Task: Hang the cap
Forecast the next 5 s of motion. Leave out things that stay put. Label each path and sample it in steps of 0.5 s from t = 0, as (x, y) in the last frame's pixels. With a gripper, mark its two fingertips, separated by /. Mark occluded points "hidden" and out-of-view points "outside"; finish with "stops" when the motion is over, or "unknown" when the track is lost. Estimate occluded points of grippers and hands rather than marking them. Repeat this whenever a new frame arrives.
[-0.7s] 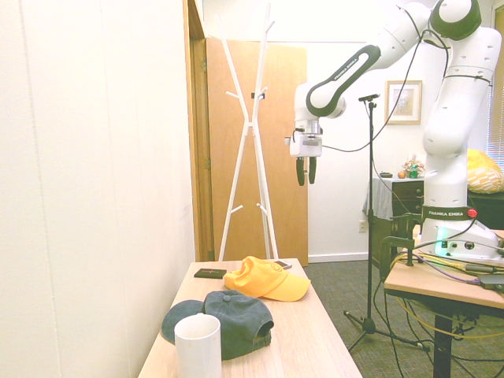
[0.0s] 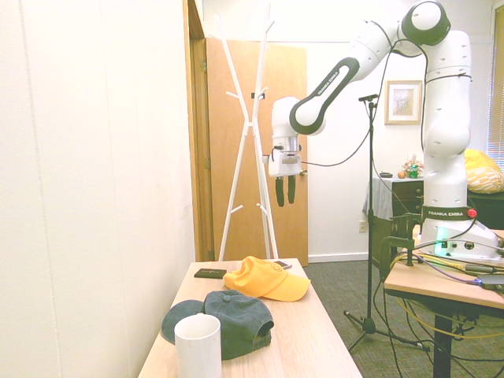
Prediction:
yellow baseball cap: (265, 280) (265, 280) (265, 280) (264, 280) (261, 282) (260, 281) (259, 280) (256, 257) (251, 228) (252, 193) (256, 153)
robot gripper: (281, 206)/(291, 203) (269, 229)/(277, 223) (258, 252)/(263, 243) (252, 264)/(256, 254) (250, 269)/(254, 259) (253, 269)/(256, 262) (254, 267)/(255, 263) (252, 240)/(253, 238) (249, 208)/(251, 206) (251, 173)/(252, 171) (255, 135)/(257, 133)

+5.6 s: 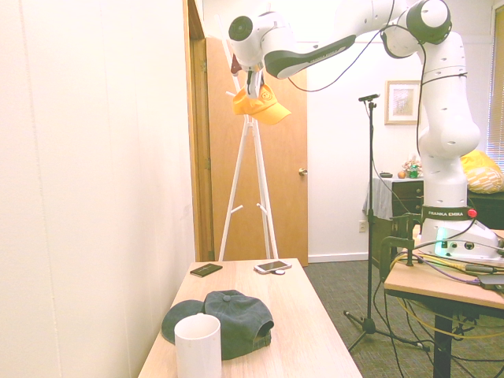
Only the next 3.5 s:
yellow baseball cap: (261, 106) (263, 89) (263, 87) (265, 102) (265, 115) (263, 118) stops
robot gripper: (260, 89)/(262, 87) (263, 74)/(265, 72) (265, 71)/(267, 69) (268, 85)/(270, 84) (267, 99)/(270, 98) (261, 105)/(266, 104) (252, 109)/(263, 106) (244, 112)/(259, 108)

